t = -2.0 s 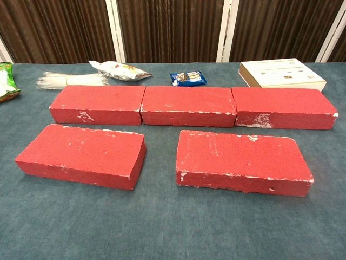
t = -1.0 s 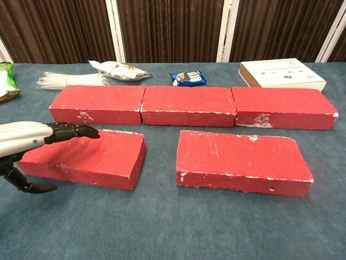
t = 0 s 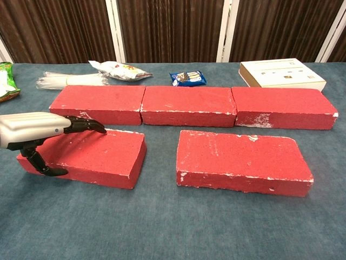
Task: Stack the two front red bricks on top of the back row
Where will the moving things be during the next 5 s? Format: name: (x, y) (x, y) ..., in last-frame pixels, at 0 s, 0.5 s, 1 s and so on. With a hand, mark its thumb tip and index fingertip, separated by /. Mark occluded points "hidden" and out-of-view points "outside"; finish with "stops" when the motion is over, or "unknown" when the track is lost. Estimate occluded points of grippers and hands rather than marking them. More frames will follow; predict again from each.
red foam brick: (83, 155) (84, 154) (86, 140) (101, 106) (126, 84) (141, 85) (144, 88) (142, 89) (141, 90) stops
left robot hand: (68, 172)/(106, 132) (69, 171)/(108, 131) (71, 158)/(108, 116) (90, 124)/(120, 82) (121, 100)/(141, 63) (135, 99)/(155, 66) (137, 102)/(159, 68) (136, 103)/(157, 70) (135, 103)/(156, 70) stops

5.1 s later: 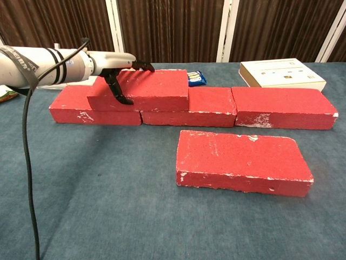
red foam brick with white chips: (243, 162) (243, 162) (243, 162) (243, 162) (242, 163) (242, 164) (250, 126) (259, 67) (256, 64) (249, 83) (247, 88)
left robot hand: (133, 103)/(154, 71) (132, 104)/(155, 71) (112, 98)/(136, 52) (2, 141)/(31, 89) outside outside outside outside outside outside outside
right robot hand: outside outside outside outside (273, 180)/(249, 118) (233, 190)/(214, 133) (237, 148)/(221, 97) (248, 86)/(233, 40) (247, 79)/(231, 41) (243, 97)/(224, 62) (240, 101)/(221, 66)

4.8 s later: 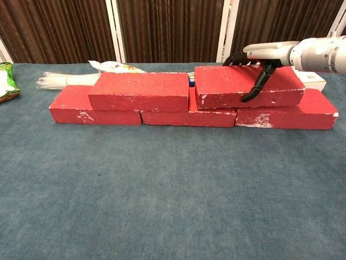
red foam brick: (139, 92) (139, 92) (139, 92) (139, 92) (139, 92) (139, 92) (139, 92) (138, 92) (132, 91) stops
red foam brick with white chips: (248, 87) (246, 89) (244, 91) (243, 91) (242, 92) (242, 92) (242, 92) (240, 91) (233, 90) (230, 90) (229, 90)
right robot hand: (242, 100)/(223, 66) (238, 103)/(219, 66) (235, 104)/(217, 68) (235, 105)/(217, 68) (236, 105)/(217, 68) (243, 89)/(224, 49) (316, 74)/(296, 31) (302, 96)/(296, 76) (288, 97)/(279, 76) (300, 95)/(287, 56) (308, 94)/(291, 44)

